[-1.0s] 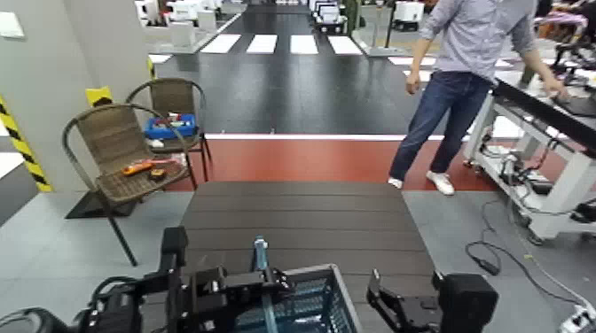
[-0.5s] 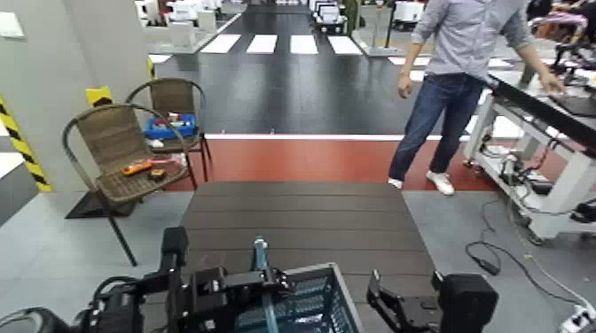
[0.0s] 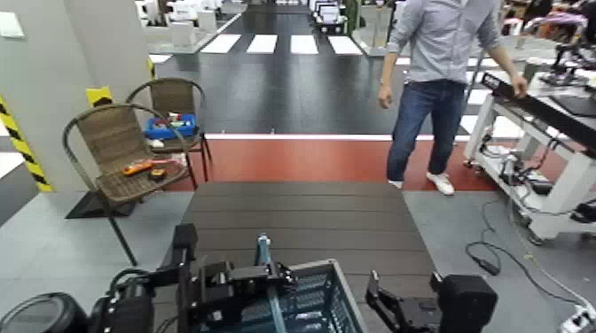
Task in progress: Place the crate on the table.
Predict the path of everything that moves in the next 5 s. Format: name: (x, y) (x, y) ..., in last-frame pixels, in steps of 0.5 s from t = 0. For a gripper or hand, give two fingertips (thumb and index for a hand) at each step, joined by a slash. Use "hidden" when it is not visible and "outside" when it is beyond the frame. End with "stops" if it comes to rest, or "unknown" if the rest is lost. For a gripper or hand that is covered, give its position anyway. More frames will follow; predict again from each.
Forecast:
blue plastic crate with handle: (279, 317) (281, 306) (283, 292) (285, 281) (284, 279) (284, 281) stops
hand on the left: (390, 103)/(386, 109) (380, 103)/(375, 109) (377, 96)/(370, 102) (407, 97)/(401, 101) (417, 96)/(411, 101) stops
hand on the right: (515, 93)/(521, 99) (468, 100)/(470, 107) (487, 94)/(493, 100) (544, 92)/(557, 97) (552, 94)/(565, 100) (552, 95)/(566, 100) stops
robot's left gripper: (293, 278)/(293, 277) (297, 268)/(297, 266) (301, 251)/(301, 250) (307, 241)/(307, 240) (304, 232)/(304, 230) (302, 235)/(302, 233) (300, 240)/(300, 233) (292, 248)/(293, 222) (264, 247)/(271, 219) (214, 229)/(235, 212) (174, 234)/(212, 226)
robot's right gripper: (375, 284)/(435, 283) (373, 284)/(432, 283) (370, 283)/(429, 282) (368, 282)/(427, 281) (366, 281)/(424, 279) (364, 280)/(422, 278) (363, 279)/(421, 278) (364, 280)/(422, 279) (365, 282)/(423, 281) (366, 281)/(424, 281) (371, 281)/(429, 281)

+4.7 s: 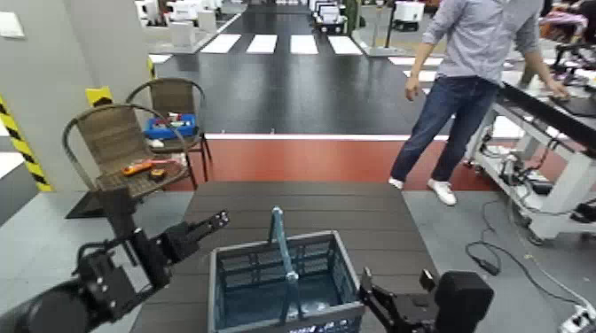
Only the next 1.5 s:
robot's left gripper: (195, 231)/(223, 217) (160, 237)/(205, 233) (147, 267)/(201, 267) (139, 298)/(199, 299)

